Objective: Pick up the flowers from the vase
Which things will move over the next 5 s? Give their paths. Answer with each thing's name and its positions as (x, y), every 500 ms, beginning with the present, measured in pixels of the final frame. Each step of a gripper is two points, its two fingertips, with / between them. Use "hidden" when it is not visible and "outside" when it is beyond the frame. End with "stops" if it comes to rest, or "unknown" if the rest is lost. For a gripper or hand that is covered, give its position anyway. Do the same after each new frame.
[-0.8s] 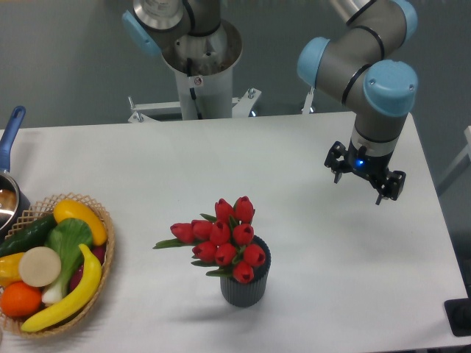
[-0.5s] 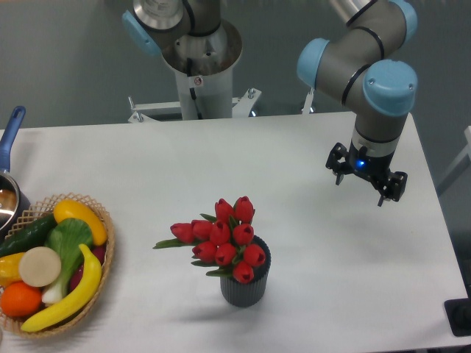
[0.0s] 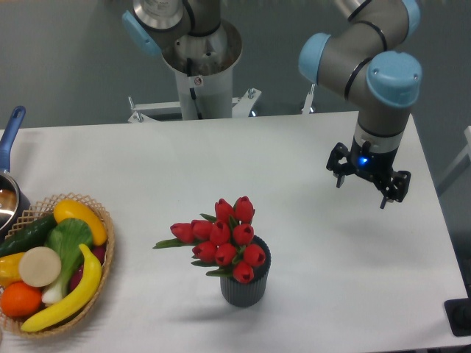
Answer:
red tulip bouquet: (224, 240) (224, 240) (224, 240) (224, 240) (224, 240) (224, 240) (224, 240) (223, 237) (221, 233) (220, 229) (221, 222)
gripper: (378, 205)/(338, 186) (366, 209)/(326, 191) (340, 222)/(298, 204) (300, 229)/(259, 205) (275, 240)/(236, 212) (256, 247)/(219, 216) (249, 254)/(216, 224) (235, 245)/(233, 243) (234, 242)/(234, 242) (230, 231)/(230, 231) (234, 225)/(234, 225)

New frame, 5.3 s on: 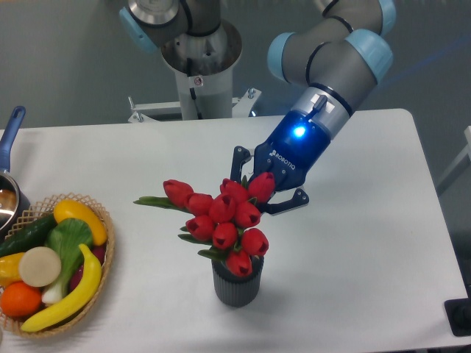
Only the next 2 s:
red tulip bouquet: (222, 219) (216, 197) (240, 177) (350, 193) (382, 217)
gripper: (236, 223)/(236, 223) (227, 205)/(227, 205) (245, 187)/(244, 187) (363, 184)/(363, 184) (390, 209)/(390, 209)

